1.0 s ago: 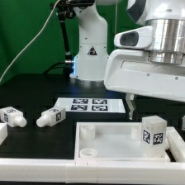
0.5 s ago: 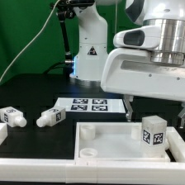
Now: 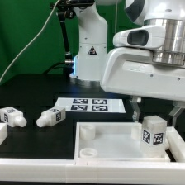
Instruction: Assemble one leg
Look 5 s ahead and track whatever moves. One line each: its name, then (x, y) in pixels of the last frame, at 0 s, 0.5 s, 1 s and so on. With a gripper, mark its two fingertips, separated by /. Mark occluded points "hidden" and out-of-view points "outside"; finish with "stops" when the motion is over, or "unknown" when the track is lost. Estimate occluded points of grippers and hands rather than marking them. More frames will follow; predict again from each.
white table leg with tags: (153, 137) (154, 137) (153, 137) (153, 137) (153, 137) (154, 137) (154, 137) (154, 137) (154, 137) (152, 137) (145, 136)
white square tabletop: (121, 144) (120, 144) (120, 144) (120, 144) (120, 144) (120, 144) (120, 144) (120, 144) (120, 144) (119, 143) (113, 142)
robot gripper: (136, 122)/(173, 126) (139, 122)/(170, 126) (140, 121)/(169, 127) (144, 120)/(167, 129) (138, 118)/(174, 132) (132, 118)/(181, 131) (131, 120)/(183, 129) (133, 122)/(178, 127) (140, 122)/(171, 126) (137, 120)/(169, 126) (128, 117)/(163, 128)

